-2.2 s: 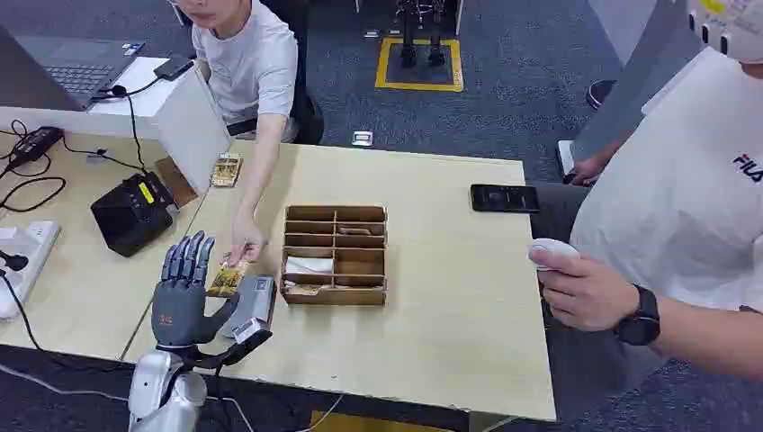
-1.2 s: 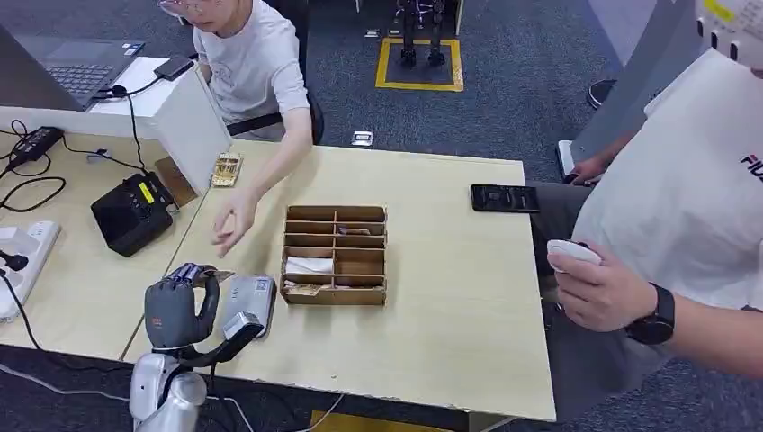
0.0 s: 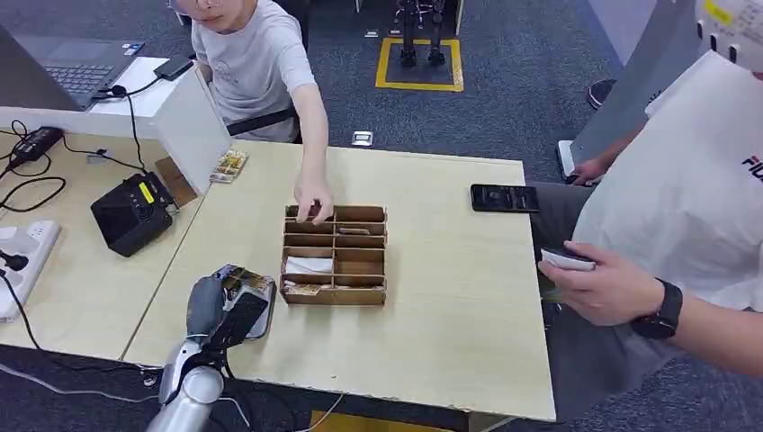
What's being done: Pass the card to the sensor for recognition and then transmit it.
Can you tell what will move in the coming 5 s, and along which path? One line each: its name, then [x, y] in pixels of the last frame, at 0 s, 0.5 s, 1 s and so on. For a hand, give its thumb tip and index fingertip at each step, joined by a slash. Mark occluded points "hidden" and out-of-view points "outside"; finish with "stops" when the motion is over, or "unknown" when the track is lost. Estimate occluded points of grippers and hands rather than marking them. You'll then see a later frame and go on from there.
yellow printed card: [242, 283] [241, 284] [236, 284] [240, 289] [221, 270] [202, 252] [177, 230] [153, 209] [149, 209] [184, 186] [223, 171]
stack of yellow cards: [229, 166] [229, 166] [229, 166] [228, 167] [231, 169] [235, 171] [243, 171] [250, 172] [249, 172] [246, 172] [242, 171]
white handheld controller: [569, 260] [558, 276] [552, 286] [556, 277] [569, 264] [582, 251] [551, 248] [520, 245] [521, 247] [532, 245] [578, 216]
five-fingered robot hand: [236, 285]/[234, 274] [236, 288]/[232, 276] [236, 288]/[231, 277] [243, 292]/[236, 283] [220, 271]/[209, 265] [197, 251]/[182, 247] [172, 231]/[160, 225] [148, 211]/[138, 203] [146, 213]/[135, 205] [164, 222]/[120, 193] [204, 245]/[149, 193]
human hand (seated person) on the left: [299, 212]/[302, 221] [293, 217]/[296, 223] [286, 190]/[292, 197] [230, 158]/[221, 173] [239, 162]/[232, 176] [248, 166]/[243, 179] [212, 179]/[218, 199] [175, 192]/[193, 218] [166, 202]/[165, 212] [200, 187]/[197, 197] [243, 190]/[245, 203]
human hand (with wristwatch) on the right: [565, 243]/[538, 265] [554, 258]/[531, 280] [546, 271]/[526, 292] [552, 260]/[527, 283] [565, 247]/[538, 266] [578, 234]/[548, 249] [554, 234]/[520, 246] [529, 235]/[492, 243] [520, 232]/[492, 251] [535, 232]/[501, 245] [582, 207]/[547, 210]

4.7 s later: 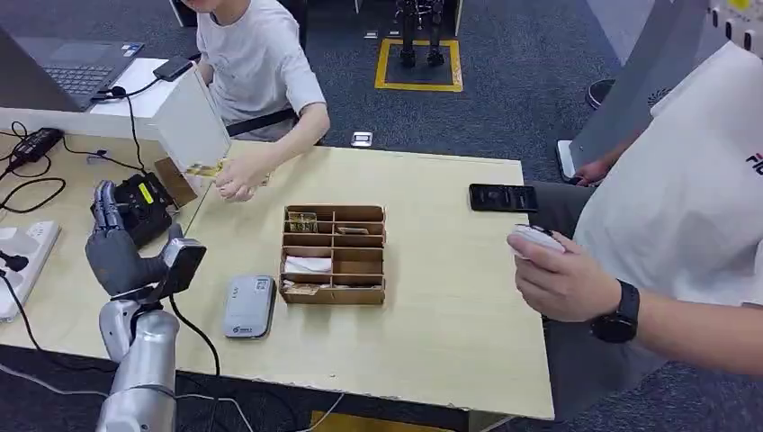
yellow printed card: [206, 171] [235, 171] [252, 172] [252, 172] [250, 173] [237, 179] [252, 181] [267, 183] [274, 183] [275, 185] [259, 182]
stack of yellow cards: [244, 172] [240, 171] [237, 171] [237, 171] [236, 171] [230, 171] [228, 170] [226, 170] stops
white handheld controller: [539, 242] [604, 198] [647, 177] [651, 189] [624, 195] [600, 191] [595, 190] [590, 190] [583, 193] [576, 199] [574, 203]
five-fingered robot hand: [175, 227]/[110, 183] [223, 257]/[175, 201] [268, 289]/[240, 224] [284, 316]/[272, 253] [283, 341]/[288, 286] [290, 327]/[299, 273] [295, 321]/[301, 265] [300, 315]/[303, 257] [304, 313]/[306, 253] [307, 313]/[309, 253] [305, 307]/[307, 266]
human hand (seated person) on the left: [219, 175]/[218, 186] [259, 200]/[263, 214] [283, 221]/[290, 236] [284, 229]/[288, 243] [252, 140]/[258, 165] [232, 154]/[237, 172] [236, 153]/[241, 174] [239, 152]/[244, 176] [229, 147]/[230, 165] [244, 162]/[249, 176] [249, 168]/[253, 183]
human hand (with wristwatch) on the right: [548, 233]/[508, 239] [604, 189]/[573, 190] [644, 169]/[618, 165] [649, 181]/[624, 179] [625, 187]/[598, 184] [600, 185]/[572, 187] [595, 184]/[568, 186] [591, 183]/[564, 185] [584, 186]/[557, 189] [578, 194]/[551, 199] [576, 199]/[551, 205]

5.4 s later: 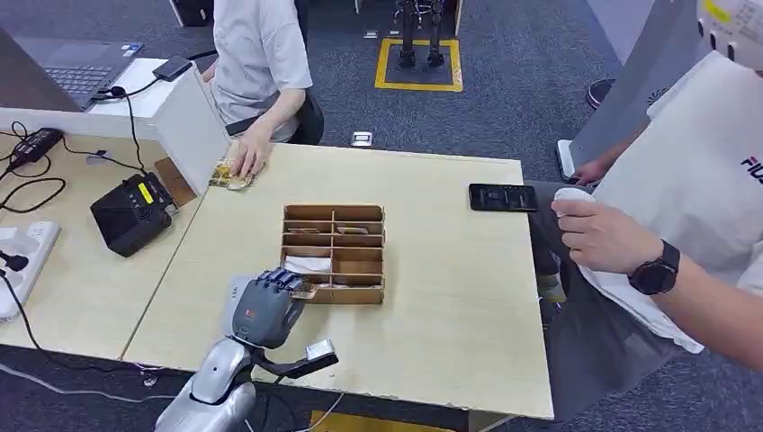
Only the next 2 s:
yellow printed card: [300, 291] [285, 265] [210, 165] [131, 79] [134, 94]
white handheld controller: [575, 204] [624, 155] hidden [535, 167] [504, 197]
five-fingered robot hand: [302, 300]/[303, 284] [283, 269]/[283, 257] [203, 165]/[197, 147] [126, 77]/[114, 58] [132, 97]/[125, 82]
human hand (seated person) on the left: [235, 161]/[232, 175] [230, 157]/[240, 174] [243, 146]/[246, 159] [221, 110]/[222, 122] [184, 88]/[191, 109]
human hand (with wristwatch) on the right: [577, 200]/[552, 206] [624, 150]/[597, 155] outside [543, 160]/[510, 173] [513, 190]/[479, 205]

